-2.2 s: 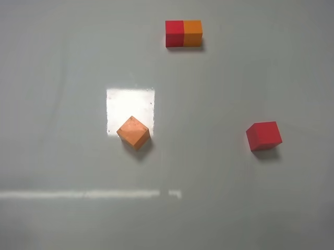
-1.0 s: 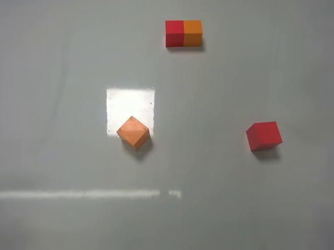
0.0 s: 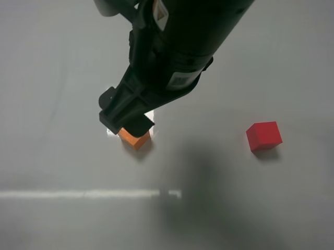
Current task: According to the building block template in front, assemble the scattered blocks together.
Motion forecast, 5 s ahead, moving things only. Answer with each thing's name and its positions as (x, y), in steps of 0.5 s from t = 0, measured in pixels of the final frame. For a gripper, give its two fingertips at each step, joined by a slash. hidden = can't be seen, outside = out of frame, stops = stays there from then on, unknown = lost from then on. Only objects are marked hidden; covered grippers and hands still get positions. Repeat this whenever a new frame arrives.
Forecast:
orange cube: (134, 133) (134, 133) (134, 133) (134, 136) hidden (225, 78) (274, 95) (320, 115) (304, 118) (301, 122) (288, 131)
black robot gripper: (141, 129)/(204, 65) (108, 151)/(166, 90) (108, 162)/(160, 105) (119, 156)/(152, 121) (132, 135)/(151, 109) (186, 110)/(200, 80) (270, 116)/(281, 83) (318, 134)/(324, 101) (301, 134)/(305, 104) (299, 137)/(302, 108) (289, 145)/(290, 119)

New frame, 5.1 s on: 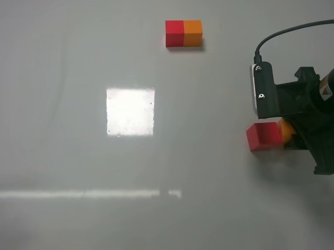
orange cube: (284, 133) (280, 137) (277, 140) (275, 143) (275, 145) (275, 145) hidden hidden hidden hidden hidden
red cube: (264, 137) (260, 138) (256, 140) (253, 142) (252, 143) (252, 143) (252, 142) (253, 141) (249, 137) (203, 126) (187, 126)
black robot gripper: (287, 147)/(287, 121) (280, 150)/(283, 124) (276, 154)/(280, 127) (270, 160)/(274, 126) (261, 165)/(265, 124) (257, 163)/(263, 126) (257, 160)/(264, 127) (256, 158)/(264, 128) (255, 154)/(261, 124) (209, 141)/(210, 112) (195, 141)/(196, 113)

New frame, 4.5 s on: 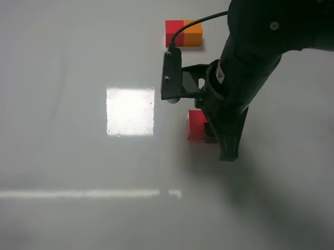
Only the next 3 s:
red cube: (201, 126) (187, 125) stops
black robot gripper: (207, 141)/(208, 111) (195, 141)/(196, 113) (192, 141)/(195, 110) (195, 132)/(199, 96) (248, 101)/(262, 66) outside outside

